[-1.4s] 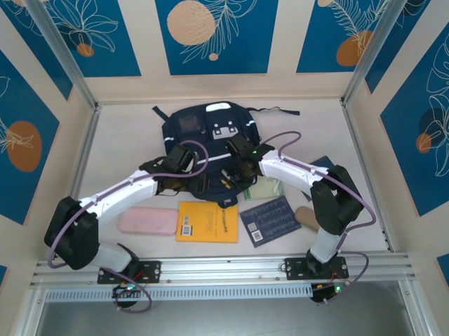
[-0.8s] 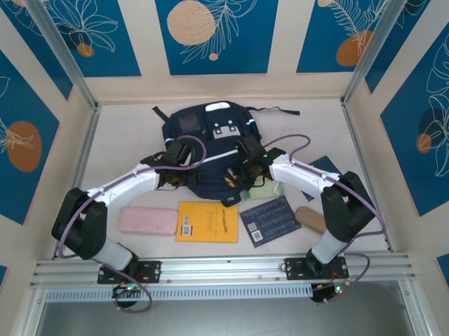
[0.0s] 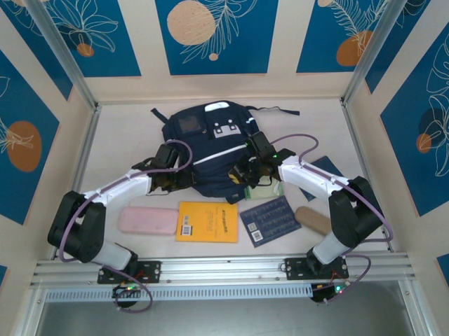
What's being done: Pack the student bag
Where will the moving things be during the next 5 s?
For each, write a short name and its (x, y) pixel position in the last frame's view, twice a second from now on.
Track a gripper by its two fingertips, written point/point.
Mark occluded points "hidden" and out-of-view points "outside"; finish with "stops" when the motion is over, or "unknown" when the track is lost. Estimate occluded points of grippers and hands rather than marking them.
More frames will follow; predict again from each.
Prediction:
navy backpack: (212, 148) (213, 147) (215, 145) (215, 143) (216, 142) (219, 143) (221, 140) (209, 140) (193, 145) (196, 153) (196, 153)
robot's left gripper: (181, 184)/(189, 182) (186, 183)/(193, 180) (182, 174)/(195, 176) (191, 181)/(205, 185) (203, 180)/(205, 181) (192, 176)/(193, 176) (180, 163)/(180, 163) (165, 154)/(165, 153) (141, 169)/(155, 163) (173, 163)/(189, 165) (203, 175)/(217, 182)
robot's right gripper: (231, 176)/(232, 177) (232, 176)/(233, 176) (242, 165)/(242, 166) (243, 161)/(243, 162) (242, 161)/(243, 162) (245, 160)/(246, 160) (248, 159)/(249, 160) (238, 134)/(239, 134) (223, 150)/(224, 150) (235, 163)/(251, 167) (268, 172)/(283, 180)

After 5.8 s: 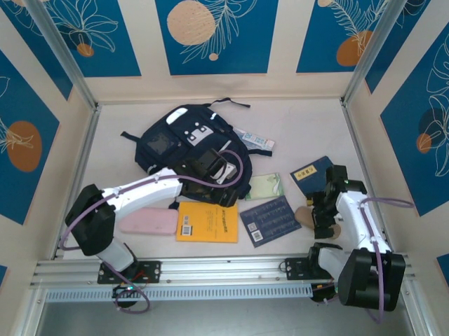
navy backpack: (196, 153) (196, 153) (196, 153) (196, 153) (196, 153) (196, 154) (192, 154) (202, 148) (199, 149) (189, 151) (167, 146)
brown glasses case: (318, 223) (318, 222) (321, 217) (315, 193) (291, 181) (271, 166) (241, 158) (212, 148) hidden hidden hidden
robot's left gripper: (218, 192)/(232, 199) (216, 189)/(230, 197) (205, 169)/(220, 173) (200, 149)/(215, 151) (215, 159)/(222, 160) (213, 151)/(213, 151) (188, 124)/(188, 124) (184, 106)/(184, 106) (181, 106)/(181, 106) (158, 115)/(158, 115) (132, 108)/(132, 108)
robot's right gripper: (309, 206)/(315, 232) (312, 206)/(310, 230) (314, 210)/(313, 222) (306, 186)/(311, 200) (282, 178)/(291, 189) (261, 164)/(269, 172) (230, 158)/(238, 164) (195, 148)/(203, 155) (164, 157)/(178, 164) (204, 134)/(217, 138) (242, 135)/(250, 140)

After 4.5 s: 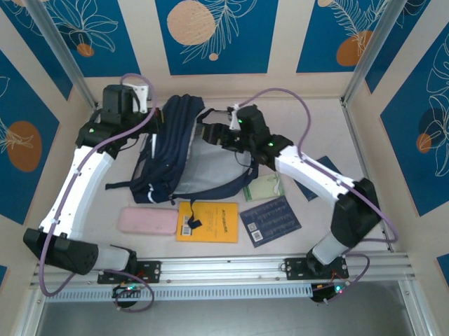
navy backpack: (189, 151) (167, 146) (159, 149) (160, 157) (161, 165) stops
clear plastic pack with blue label: hidden (249, 141) (249, 143) (248, 145) (248, 147) (255, 153) (258, 154) (258, 155) (255, 154) (255, 144) (256, 142)
robot's left gripper: (159, 115)/(159, 115) (132, 108)/(132, 108) (150, 113)/(150, 113) (170, 135)/(171, 135) (170, 143)/(173, 142) (215, 134)/(221, 135) (245, 149)/(250, 149) (245, 148)/(250, 147) (245, 148)/(249, 146) (236, 142)/(247, 137) (223, 156)/(232, 143)
robot's right gripper: (203, 134)/(216, 137) (241, 135)/(249, 140) (252, 138)/(261, 144) (253, 143)/(264, 150) (258, 154)/(266, 160) (266, 146)/(276, 154) (275, 149)/(287, 160) (273, 151)/(283, 160) (273, 160)/(273, 160) (275, 146)/(275, 147) (272, 143)/(272, 143)

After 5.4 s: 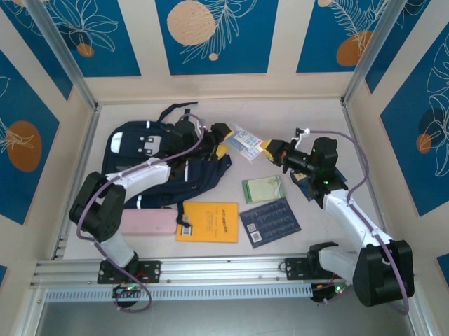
navy backpack: (161, 165) (161, 165) (161, 165) (161, 165) (161, 165) (161, 165) (161, 165) (161, 165) (162, 165) (162, 165) (174, 162)
clear plastic pack with blue label: (244, 142) (236, 146) (232, 144) (225, 140) (222, 143) (234, 145) (259, 159) (264, 170) (264, 173) (264, 173) (258, 176)
robot's left gripper: (228, 147)/(234, 132) (228, 132)/(228, 130) (225, 129)/(225, 128) (218, 124)/(218, 123) (216, 127)/(216, 126) (216, 136)/(219, 128) (178, 142)/(201, 134) (176, 161)/(200, 159) (182, 159)/(202, 158) (196, 159)/(196, 159) (192, 146)/(192, 146)
robot's right gripper: (262, 144)/(262, 145) (255, 153)/(255, 154) (254, 156)/(254, 160) (244, 157)/(248, 167) (235, 146)/(237, 151) (241, 144)/(241, 145) (274, 164)/(274, 165) (277, 171)/(277, 172) (277, 173)/(277, 174) (277, 173)/(277, 173) (272, 175)/(272, 176)

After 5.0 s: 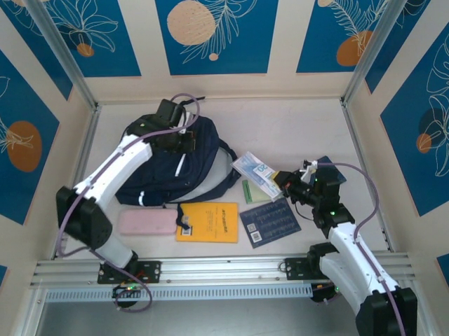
navy backpack: (174, 162) (179, 161) (189, 165) (194, 158) (201, 160) (201, 160) (191, 158) (167, 154) (163, 161) stops
clear plastic pack with blue label: (258, 176) (247, 171) (238, 173) (220, 176) (201, 165) hidden hidden hidden hidden hidden hidden
robot's left gripper: (191, 145)/(191, 145) (191, 145)/(191, 145) (186, 142)/(186, 142) (180, 134)/(180, 134) (186, 134)/(186, 134) (187, 134)/(187, 134) (182, 132)/(182, 132) (168, 129)/(169, 129) (161, 126)/(177, 126) (191, 175)/(205, 174) (226, 187)/(240, 185)
robot's right gripper: (271, 175)/(272, 176) (258, 170)/(258, 171) (250, 170)/(250, 170) (229, 170)/(230, 171) (203, 159)/(203, 160) (172, 169)/(183, 173) (190, 154)/(209, 153) (232, 162)/(251, 161) (251, 170)/(270, 173) (259, 178)/(276, 183) (276, 178)/(287, 185)

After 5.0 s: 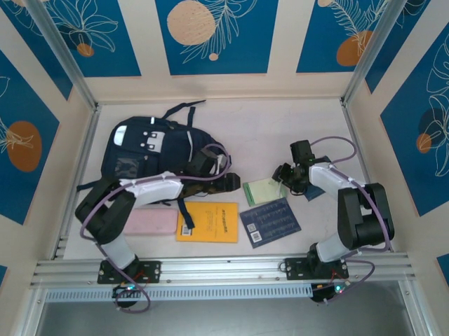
light green packet: (265, 191) (260, 191) (260, 189) (264, 185) (267, 180) (267, 180) (257, 190) (256, 190) (247, 174) (235, 192) (235, 196)
robot's left gripper: (226, 188)/(240, 185) (237, 189)/(251, 184) (239, 187)/(250, 179) (243, 185)/(250, 176) (254, 173)/(257, 165) (264, 183)/(269, 176) (253, 190)/(263, 182) (249, 189)/(251, 188) (241, 174)/(242, 173) (228, 189)/(229, 189) (226, 193)/(227, 194)
robot's right gripper: (277, 178)/(288, 185) (273, 183)/(277, 187) (273, 184)/(275, 186) (276, 181)/(279, 184) (275, 180)/(277, 184) (270, 184)/(272, 187) (269, 184)/(271, 187) (269, 183)/(272, 187) (261, 168)/(271, 176) (245, 181)/(247, 182) (246, 191)/(246, 192)

